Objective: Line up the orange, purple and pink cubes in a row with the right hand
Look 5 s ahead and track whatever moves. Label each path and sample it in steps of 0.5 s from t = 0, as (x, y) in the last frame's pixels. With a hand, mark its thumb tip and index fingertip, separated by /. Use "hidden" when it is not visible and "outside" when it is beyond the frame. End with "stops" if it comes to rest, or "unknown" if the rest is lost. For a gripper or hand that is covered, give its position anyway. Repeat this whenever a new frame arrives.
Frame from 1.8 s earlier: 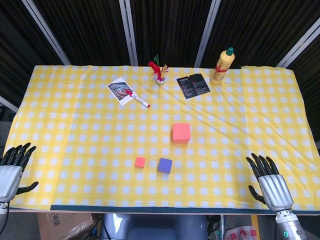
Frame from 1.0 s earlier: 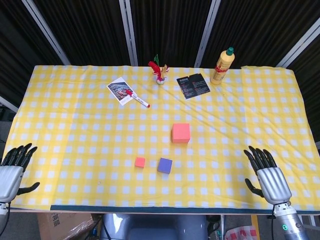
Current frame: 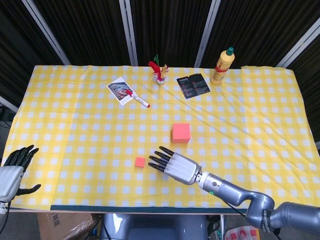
purple cube: hidden hidden (165, 166) (165, 166) (165, 161) (160, 151) (155, 144) (159, 137) (162, 136) hidden hidden
large pink cube: (181, 133) (181, 133) (181, 133) (181, 133) (181, 133) (181, 133) (181, 133) (181, 133) (182, 133) (185, 132) (187, 132)
right hand: (167, 173)/(149, 164) (168, 173)/(150, 162) (169, 172)/(151, 160) (170, 172)/(155, 162) (170, 167)/(157, 156) (166, 157)/(155, 142) (160, 150)/(150, 134) (162, 144)/(154, 128) (167, 143)/(159, 126) (171, 144)/(163, 126) (172, 144)/(165, 127)

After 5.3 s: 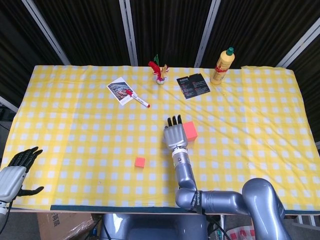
small orange cube: (140, 162) (140, 162) (140, 162) (140, 162) (140, 162) (140, 162) (140, 162) (140, 162) (139, 164) (140, 169) (139, 171)
right hand: (173, 144)/(166, 127) (174, 144)/(168, 127) (175, 144)/(169, 128) (176, 145)/(169, 127) (169, 145)/(162, 125) (162, 159)/(154, 140) (148, 169)/(142, 151) (145, 170)/(139, 153) (142, 170)/(137, 154) (142, 175)/(136, 158) (141, 177)/(134, 160)

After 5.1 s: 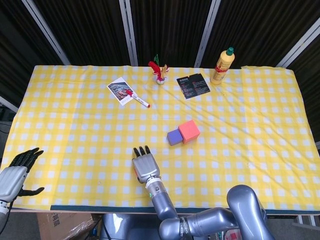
small orange cube: (139, 171) hidden (149, 151) hidden hidden hidden hidden hidden (166, 142) stops
right hand: (141, 178)/(134, 160) (141, 171)/(134, 154) (150, 157)/(142, 140) (157, 149)/(149, 133) (162, 148)/(155, 131) (166, 148)/(158, 131) (167, 148)/(159, 131) (165, 151)/(157, 133) (163, 159)/(155, 142) (164, 161)/(155, 145) (160, 160)/(148, 142)

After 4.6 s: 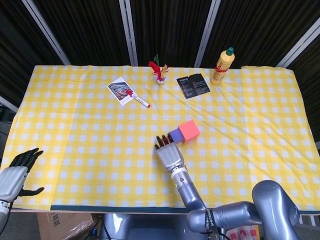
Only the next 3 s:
left hand: (43, 188)/(43, 151) (44, 188)/(43, 151) (44, 188)/(43, 151) (44, 188)/(43, 151) (44, 188)/(43, 151) (43, 187)/(42, 151) (41, 184)/(38, 147)
right hand: (165, 161)/(155, 145) (159, 160)/(146, 141) (163, 160)/(153, 144) (169, 159)/(160, 143) (173, 157)/(165, 142) (169, 160)/(154, 142) (212, 164)/(206, 136)

